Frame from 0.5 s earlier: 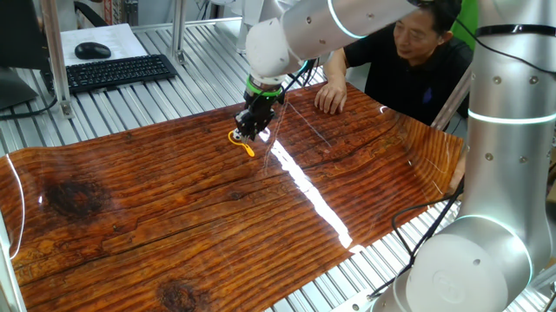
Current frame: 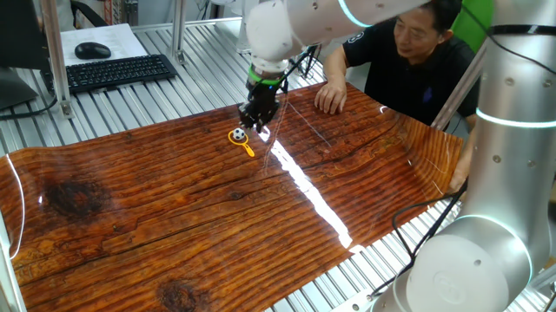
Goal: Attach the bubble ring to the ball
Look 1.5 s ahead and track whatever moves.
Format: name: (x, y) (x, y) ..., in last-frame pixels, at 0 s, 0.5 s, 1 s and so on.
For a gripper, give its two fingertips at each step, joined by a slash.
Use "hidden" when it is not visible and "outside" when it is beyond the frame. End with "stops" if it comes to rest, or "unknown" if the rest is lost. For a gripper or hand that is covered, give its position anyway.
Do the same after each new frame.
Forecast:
black robot gripper: (242, 127)/(253, 134) (255, 117)/(265, 127) (266, 125)/(276, 134) (278, 133)/(288, 142)

